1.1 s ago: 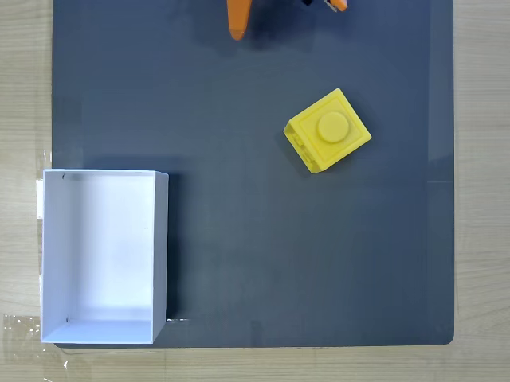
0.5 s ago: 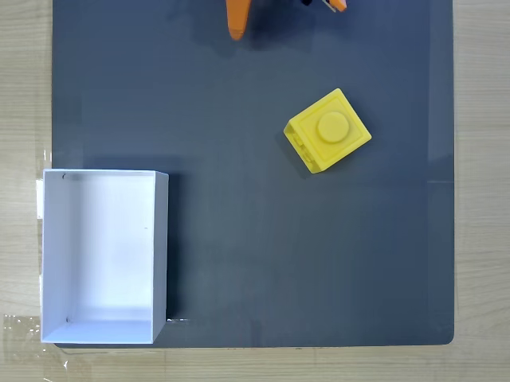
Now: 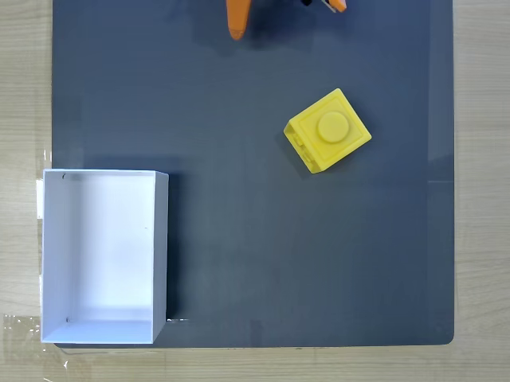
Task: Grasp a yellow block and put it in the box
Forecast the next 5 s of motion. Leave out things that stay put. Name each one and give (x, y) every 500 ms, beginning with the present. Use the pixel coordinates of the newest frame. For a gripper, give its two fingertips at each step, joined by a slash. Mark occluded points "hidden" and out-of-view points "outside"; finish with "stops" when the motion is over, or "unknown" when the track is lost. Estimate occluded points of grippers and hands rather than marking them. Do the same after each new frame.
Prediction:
yellow block: (327, 131) (327, 131) (327, 131) (327, 131) (327, 131) (327, 131) (327, 132) (327, 137) (327, 142) (335, 218) (127, 275)
gripper: (238, 40)/(238, 40) (230, 77)/(230, 78) (269, 88)/(270, 88) (297, 84)/(306, 94) (315, 89)/(388, 158) (306, 92)/(366, 154) (304, 111)/(352, 160) (304, 114)/(338, 149) (308, 122)/(342, 157) (334, 182)/(390, 226) (116, 242)/(113, 309)

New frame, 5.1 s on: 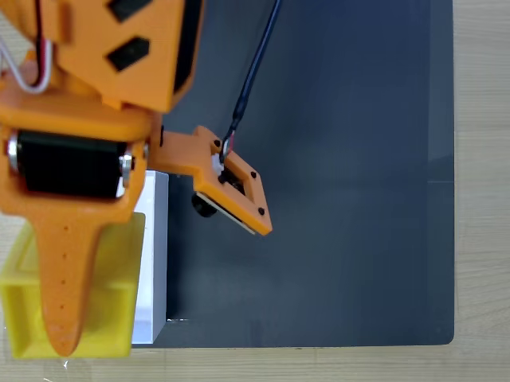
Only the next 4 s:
yellow block: (75, 285) (88, 298) (84, 275) (89, 273) (105, 283) (110, 282) stops
gripper: (94, 245)/(83, 311) (97, 276)/(87, 333) (78, 262)/(64, 314) (97, 244)/(87, 297) (100, 239)/(86, 315) (104, 229)/(97, 263) (269, 16)/(270, 18) (263, 30)/(264, 31) (261, 40)/(262, 41)

